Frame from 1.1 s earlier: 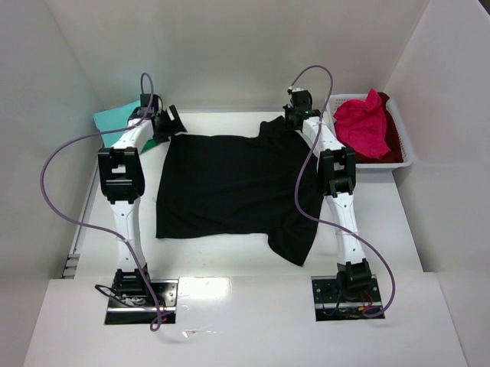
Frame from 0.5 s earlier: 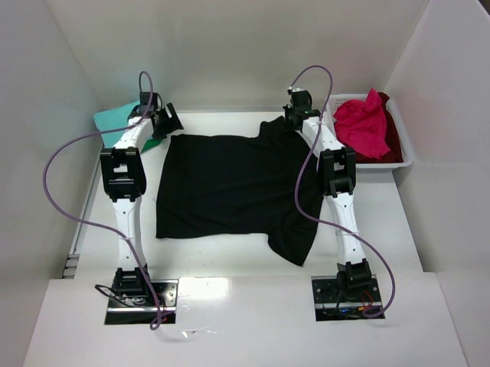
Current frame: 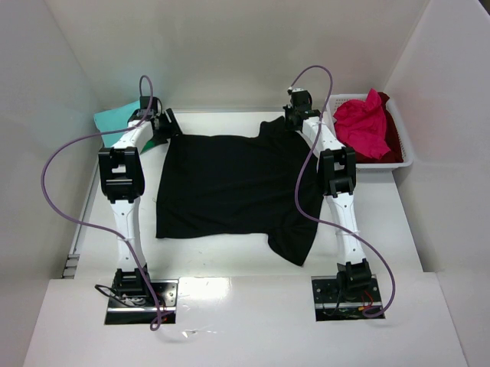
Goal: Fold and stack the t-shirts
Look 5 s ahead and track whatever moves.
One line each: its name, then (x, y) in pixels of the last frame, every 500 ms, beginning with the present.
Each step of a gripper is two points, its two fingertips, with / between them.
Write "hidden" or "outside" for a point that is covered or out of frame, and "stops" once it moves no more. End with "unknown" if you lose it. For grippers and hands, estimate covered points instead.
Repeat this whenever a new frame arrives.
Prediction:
black t-shirt: (243, 187) (243, 187) (243, 187) (239, 183) (243, 182) (242, 195) stops
robot's left gripper: (168, 141)/(182, 134) (172, 138)/(179, 134) (174, 137)/(174, 137) (172, 129)/(172, 129) (170, 133)/(170, 133) (171, 161)/(171, 161) (171, 168)/(171, 168) (165, 171)/(176, 166) (169, 153)/(179, 149) (181, 157)/(183, 157) (180, 161)/(186, 159)
robot's right gripper: (288, 128)/(288, 128) (288, 128)/(288, 128) (288, 128)/(288, 128) (289, 124)/(289, 124) (298, 112)/(298, 112) (302, 156)/(302, 156) (305, 165)/(305, 165) (302, 173)/(305, 174) (294, 168)/(311, 172) (279, 153)/(298, 156) (266, 158)/(282, 159)

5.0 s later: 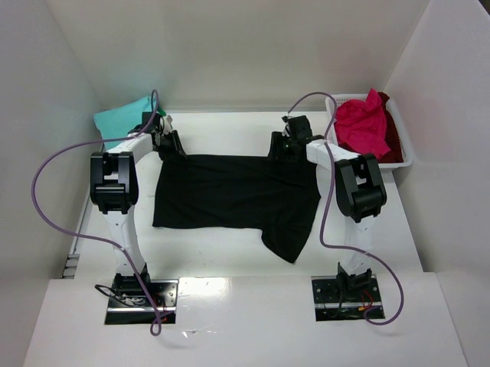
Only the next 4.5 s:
robot's right gripper: (267, 159)/(279, 160) (269, 166)/(271, 166) (269, 174)/(269, 174) (258, 193)/(272, 195) (289, 162)/(304, 167) (289, 171)/(303, 174) (291, 174)/(296, 175) (291, 178)/(292, 178) (289, 198)/(297, 202) (284, 168)/(298, 172)

